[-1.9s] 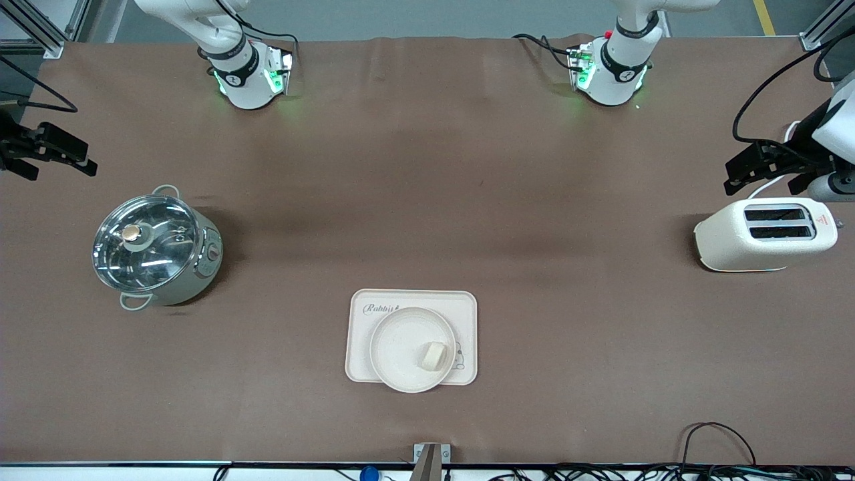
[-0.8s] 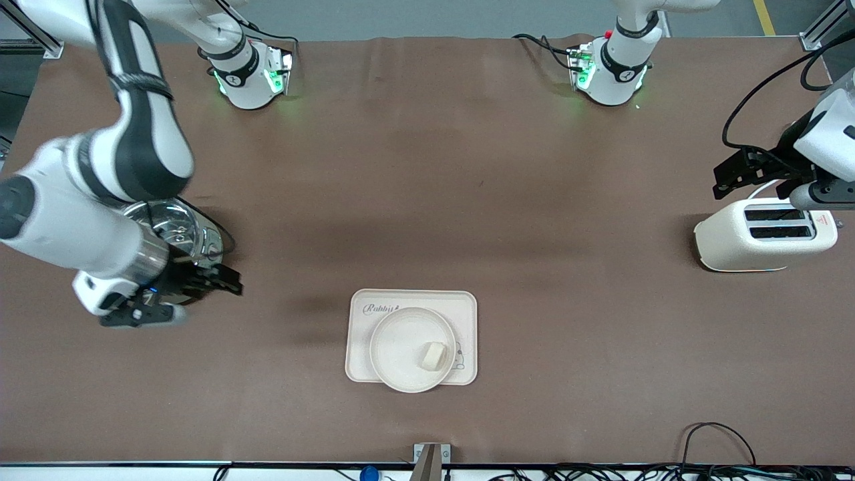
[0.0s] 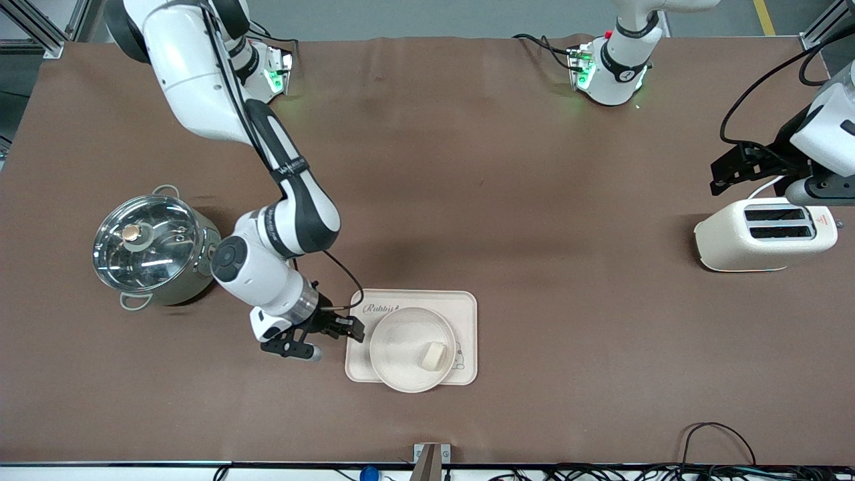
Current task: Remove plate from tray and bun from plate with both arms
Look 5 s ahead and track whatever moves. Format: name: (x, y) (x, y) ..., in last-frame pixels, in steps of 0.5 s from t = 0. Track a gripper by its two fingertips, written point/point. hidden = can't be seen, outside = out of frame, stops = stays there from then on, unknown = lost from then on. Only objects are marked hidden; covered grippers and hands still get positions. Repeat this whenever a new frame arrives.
round cream plate: (413, 349) (413, 349) (413, 349) (414, 350) (417, 355) (420, 359) (441, 329) (442, 279) (429, 255) (422, 241) (422, 244)
small white bun: (433, 355) (433, 355) (433, 355) (432, 356) (427, 359) (424, 361) (446, 332) (446, 283) (433, 259) (426, 245) (426, 248)
robot's left gripper: (715, 191)/(774, 191) (716, 190)/(775, 191) (717, 191)/(777, 191) (717, 190)/(777, 191) (717, 190)/(777, 191) (717, 190)/(777, 191) (717, 190)/(776, 191) (716, 190)/(776, 191) (709, 181)/(768, 181) (638, 188)/(689, 182) (484, 228)/(522, 209)
robot's right gripper: (339, 336)/(362, 339) (366, 345)/(384, 349) (368, 346)/(385, 350) (373, 348)/(381, 349) (377, 347)/(379, 348) (381, 350)/(382, 350) (408, 330)/(409, 330) (401, 281)/(403, 281) (375, 247)/(377, 247) (385, 244)/(386, 244) (378, 250)/(392, 247)

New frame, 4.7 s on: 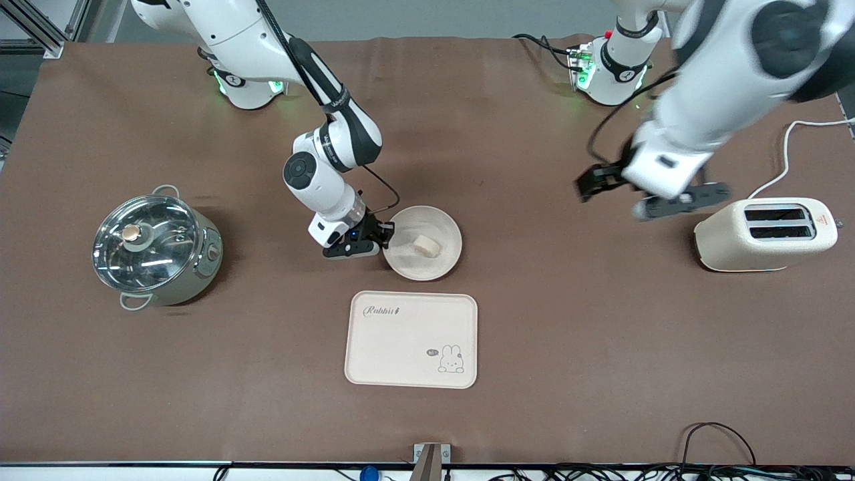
small white bun: (426, 246) (426, 249) (426, 249) hidden hidden hidden hidden hidden (601, 291) stops
robot's left gripper: (586, 197)/(633, 187) (459, 248)/(492, 228) (412, 266)/(435, 243) (404, 262)/(426, 240) (412, 261)/(435, 241) (419, 257)/(427, 250) (474, 249)/(478, 247) (603, 280)/(606, 280) (588, 279)/(598, 279) (593, 292)/(629, 289) (644, 278)/(693, 273)
robot's right gripper: (384, 246)/(385, 246) (373, 251)/(395, 248) (283, 254)/(319, 251) (150, 226)/(195, 225) (86, 227)/(135, 225) (42, 202)/(95, 201) (12, 182)/(69, 182) (22, 183)/(78, 181) stops

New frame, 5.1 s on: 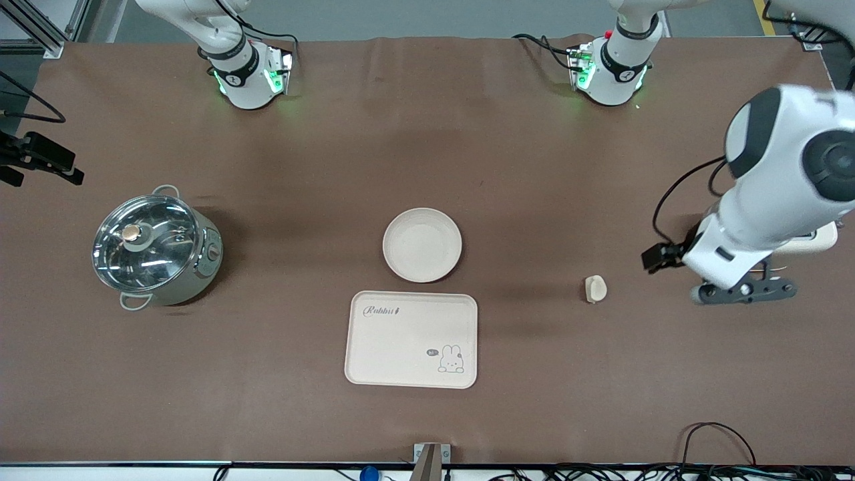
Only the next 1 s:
robot's left gripper: (652, 269)/(703, 265) (729, 192)/(786, 189) (727, 174)/(785, 172)

